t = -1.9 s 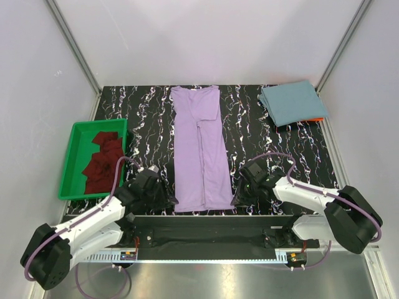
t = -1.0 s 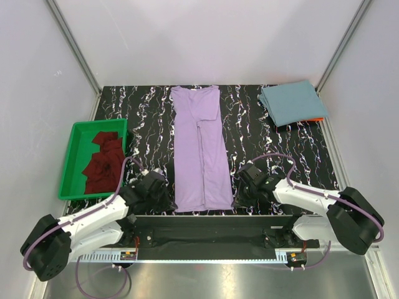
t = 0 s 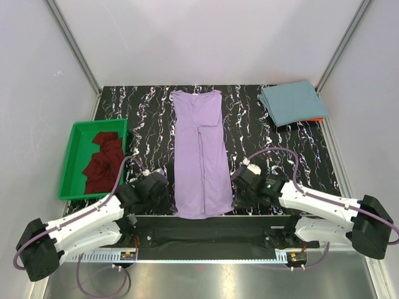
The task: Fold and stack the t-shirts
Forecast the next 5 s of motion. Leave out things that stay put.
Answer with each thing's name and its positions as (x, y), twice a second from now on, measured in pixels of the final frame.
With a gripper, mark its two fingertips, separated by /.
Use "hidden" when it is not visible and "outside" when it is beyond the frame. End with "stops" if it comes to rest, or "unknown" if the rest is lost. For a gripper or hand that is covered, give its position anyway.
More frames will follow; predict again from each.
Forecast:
purple t-shirt: (201, 156) (199, 144) (199, 134) (199, 130) (198, 128) stops
robot's left gripper: (176, 210)/(176, 210) (175, 180)/(175, 180) (175, 141)/(175, 141) (175, 133)/(175, 133) (174, 129)/(174, 129) (175, 125)/(175, 125) (173, 120)/(173, 120) (172, 122)/(172, 122) (168, 123)/(172, 120) (172, 125)/(173, 124) (174, 112)/(177, 111)
robot's right gripper: (233, 205)/(233, 205) (225, 177)/(225, 177) (225, 136)/(225, 136) (223, 128)/(223, 128) (224, 127)/(224, 127) (222, 124)/(222, 124) (225, 118)/(225, 118) (222, 120)/(222, 120) (222, 120)/(224, 121) (224, 123)/(224, 123) (221, 121)/(223, 122)

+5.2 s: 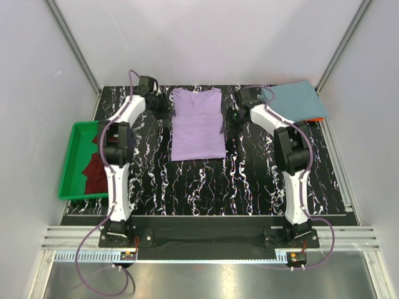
purple t-shirt: (198, 125) (198, 125) (198, 125) (199, 127) (204, 138) (206, 146) (207, 144) stops
robot's left gripper: (170, 117)/(175, 114) (164, 157)/(170, 154) (170, 159)/(176, 155) (174, 158)/(174, 158) (174, 168)/(174, 168) (169, 181)/(177, 178) (173, 117)/(181, 113) (178, 121)/(185, 117) (183, 124)/(183, 124) stops
robot's right gripper: (222, 133)/(227, 134) (224, 154)/(228, 155) (223, 157)/(226, 158) (226, 161)/(226, 161) (231, 175)/(231, 175) (232, 186)/(238, 188) (222, 151)/(230, 153) (228, 141)/(234, 142) (237, 159)/(242, 161) (237, 172)/(240, 173) (238, 176)/(238, 176)

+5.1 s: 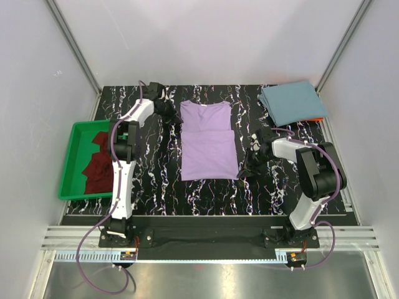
purple t-shirt: (208, 142) (208, 142) (208, 143) (208, 143) (208, 143) (208, 143) (209, 142) (210, 142) (209, 137) (207, 130) (207, 124)
robot's left gripper: (182, 121)/(182, 121) (180, 123)/(184, 120) (167, 149)/(175, 145) (174, 180)/(183, 176) (178, 183)/(186, 178) (182, 181)/(182, 181) (179, 184)/(179, 184) (181, 174)/(181, 174) (177, 149)/(177, 149) (176, 116)/(176, 116) (182, 100)/(182, 100)
robot's right gripper: (238, 177)/(238, 177) (238, 178)/(239, 179) (235, 174)/(242, 178) (235, 180)/(240, 183) (234, 180)/(239, 183) (238, 183)/(238, 183) (242, 184)/(242, 184) (244, 176)/(244, 176) (242, 147)/(242, 147) (238, 120)/(238, 120) (238, 108)/(238, 108)

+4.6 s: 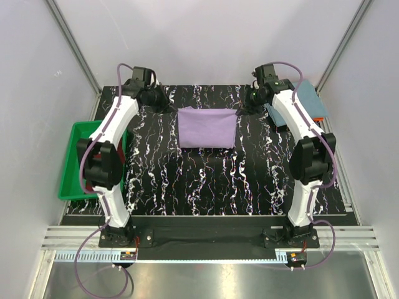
purple t-shirt: (207, 128) (207, 122) (205, 114) (206, 112) (207, 113) (208, 114) (209, 115) (208, 115) (208, 115) (208, 116) (208, 120)
robot's left gripper: (177, 109)/(177, 109) (182, 98)/(182, 98) (181, 87)/(181, 87) (177, 91)/(182, 83) (178, 115)/(186, 109) (180, 122)/(187, 118) (180, 122)/(186, 119) (178, 122)/(184, 120) (181, 120)/(182, 120) (182, 120)/(182, 120) (182, 133)/(182, 133)
robot's right gripper: (237, 114)/(237, 114) (238, 107)/(238, 107) (232, 99)/(232, 99) (238, 100)/(242, 104) (236, 113)/(242, 119) (232, 131)/(236, 133) (228, 135)/(229, 135) (229, 136)/(234, 138) (224, 132)/(228, 134) (227, 138)/(227, 138) (228, 141)/(232, 143)

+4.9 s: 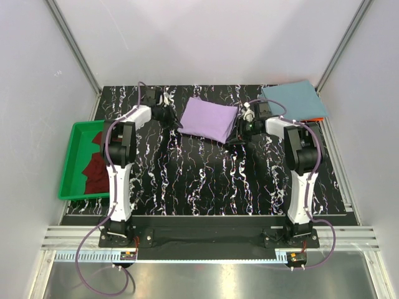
purple t-shirt: (208, 120) (206, 126) (206, 128) (205, 130) (203, 131) (202, 132) (201, 132) (201, 132) (201, 133) stops
robot's left gripper: (182, 127)/(182, 127) (178, 136)/(185, 132) (192, 137)/(197, 133) (183, 127)/(189, 123) (187, 143)/(193, 139) (183, 135)/(190, 130) (182, 159)/(189, 154) (173, 141)/(183, 135) (174, 140)/(178, 137) (175, 139)/(175, 139) (175, 139)/(175, 139)
robot's right gripper: (227, 142)/(230, 143) (225, 124)/(227, 125) (219, 131)/(221, 133) (225, 127)/(228, 130) (222, 142)/(224, 145) (231, 138)/(234, 140) (226, 133)/(236, 137) (222, 124)/(232, 128) (215, 126)/(223, 128) (213, 129)/(220, 131) (214, 136)/(216, 137)

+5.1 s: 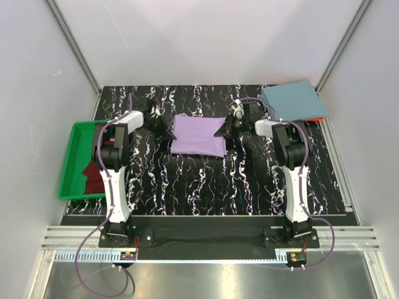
purple t-shirt: (199, 135) (199, 135) (199, 135) (199, 135) (199, 135) (205, 135) (223, 130) (246, 119) (267, 109) (279, 100) (287, 102)
robot's left gripper: (175, 139)/(175, 139) (175, 139)/(175, 139) (175, 139)/(175, 139) (175, 139)/(175, 139) (175, 139)/(175, 139) (172, 143)/(176, 140) (166, 147)/(172, 143) stops
robot's right gripper: (215, 136)/(217, 137) (217, 126)/(226, 130) (220, 122)/(229, 125) (219, 123)/(227, 126) (218, 124)/(224, 126) (222, 127)/(222, 127) (245, 122)/(245, 122) (257, 109)/(257, 109) (275, 87)/(275, 87) (291, 77)/(291, 77) (304, 83)/(304, 83)

